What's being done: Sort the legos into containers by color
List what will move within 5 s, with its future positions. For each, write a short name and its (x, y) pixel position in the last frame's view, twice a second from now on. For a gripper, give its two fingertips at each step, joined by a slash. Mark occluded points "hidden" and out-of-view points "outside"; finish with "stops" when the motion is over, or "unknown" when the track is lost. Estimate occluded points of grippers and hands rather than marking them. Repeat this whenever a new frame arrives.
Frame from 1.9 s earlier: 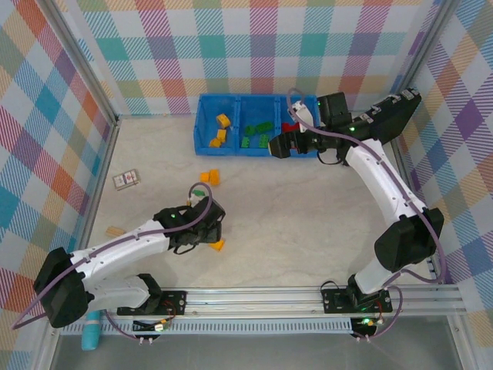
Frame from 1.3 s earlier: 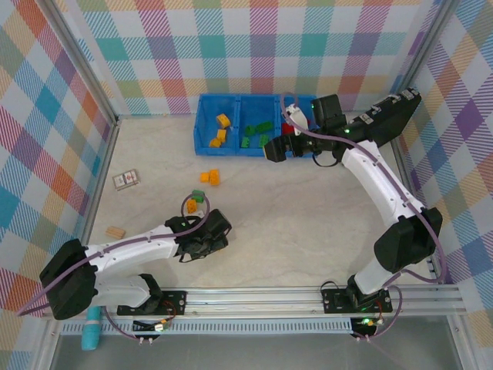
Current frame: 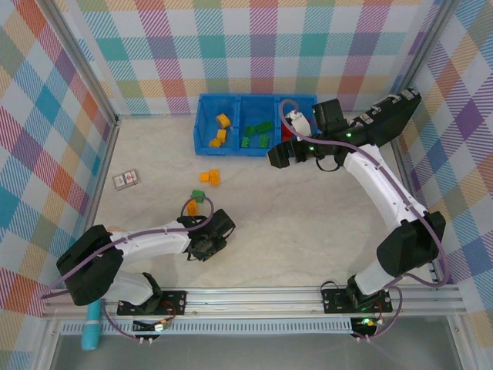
robot's left gripper: (209, 250)/(217, 244) (218, 215)/(225, 211) (216, 140)/(223, 137) (222, 130)/(229, 127) (211, 134)/(225, 128) (184, 170)/(199, 162) (188, 231)/(203, 221) (195, 239)/(209, 229) (196, 238)/(203, 234) (234, 170)/(241, 167) (245, 144)/(252, 142)
robot's right gripper: (270, 158)/(290, 148) (271, 160)/(291, 151) (269, 165)/(289, 156) (268, 169)/(287, 162) (268, 169)/(287, 162) (266, 168)/(285, 161) (265, 167)/(283, 159) (265, 167)/(284, 160) (267, 167)/(287, 160) (273, 166)/(294, 157) (276, 167)/(297, 158)

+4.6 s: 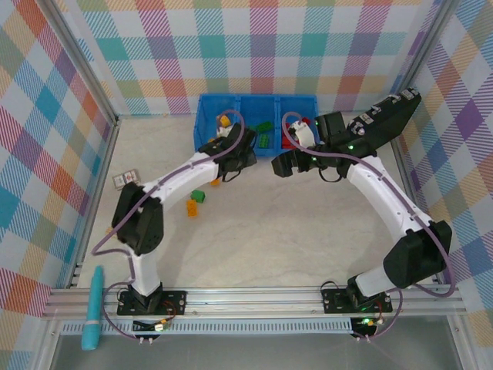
robot's left gripper: (239, 158)/(247, 155) (248, 136)/(255, 134) (248, 125)/(261, 122) (225, 114)/(242, 112) (188, 179)/(206, 186) (188, 185)/(206, 193) (186, 192)/(202, 197) (192, 193)/(204, 197) (193, 187)/(203, 189) (219, 127)/(230, 128) (253, 122)/(263, 122)
robot's right gripper: (274, 166)/(295, 157) (275, 165)/(297, 156) (276, 163)/(298, 154) (274, 162)/(296, 154) (269, 158)/(290, 150) (267, 154)/(288, 146) (268, 155)/(289, 146) (268, 154)/(290, 146) (272, 156)/(294, 147) (272, 156)/(295, 146) (274, 160)/(297, 151)

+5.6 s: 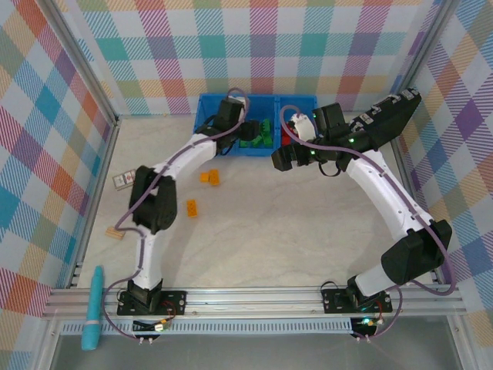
small yellow lego brick: (204, 177) (204, 177) (204, 177) (206, 180) (209, 185) (212, 190) stops
robot's left gripper: (239, 124)/(254, 126) (203, 156)/(220, 156) (203, 168)/(219, 167) (209, 166)/(222, 165) (214, 178)/(228, 177) (213, 176)/(228, 176) (211, 169)/(227, 170) (214, 176)/(225, 175) (214, 168)/(222, 167) (212, 121)/(219, 119) (212, 133)/(224, 129)
robot's right gripper: (275, 160)/(298, 150) (270, 160)/(291, 151) (270, 166)/(292, 158) (273, 167)/(296, 159) (272, 166)/(295, 158) (272, 165)/(294, 158) (272, 165)/(294, 157) (272, 165)/(295, 157) (272, 165)/(295, 157) (271, 161)/(294, 153) (270, 160)/(292, 152)

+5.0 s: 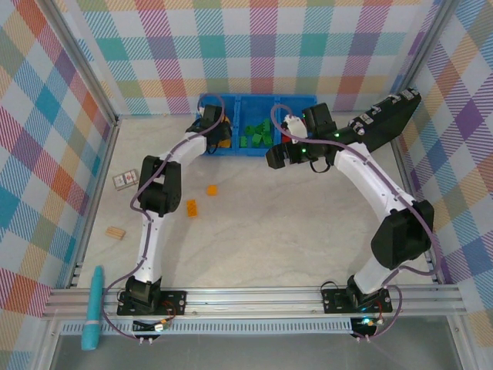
small yellow lego brick: (212, 190) (212, 190) (212, 190) hidden hidden hidden (220, 141) stops
robot's left gripper: (212, 133)/(224, 129) (195, 142)/(209, 139) (199, 186)/(215, 186) (206, 195)/(221, 196) (210, 191)/(220, 191) (214, 160)/(221, 160) (214, 131)/(221, 131) (204, 136)/(219, 134) (177, 171)/(192, 169) (179, 206)/(195, 203) (185, 213)/(198, 210)
robot's right gripper: (270, 160)/(292, 152) (268, 160)/(291, 153) (266, 160)/(288, 153) (266, 161)/(288, 154) (267, 161)/(289, 154) (269, 162)/(291, 155) (269, 161)/(292, 155) (265, 162)/(286, 156) (262, 161)/(283, 156) (257, 159)/(277, 153) (256, 159)/(276, 154)

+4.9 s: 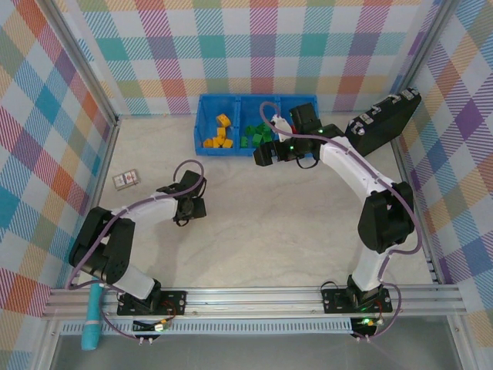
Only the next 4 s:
robot's left gripper: (183, 213)/(199, 210) (193, 204)/(201, 203) (215, 139)/(222, 138) (214, 125)/(223, 124) (202, 135)/(221, 133) (148, 171)/(177, 168) (148, 195)/(175, 191) (150, 181)/(176, 177) (152, 183)/(178, 179)
robot's right gripper: (256, 159)/(276, 154) (256, 160)/(277, 154) (261, 163)/(283, 157) (260, 153)/(282, 146) (263, 155)/(285, 147) (309, 173)/(336, 169) (312, 190)/(337, 184) (322, 180)/(347, 178) (323, 179)/(347, 178)

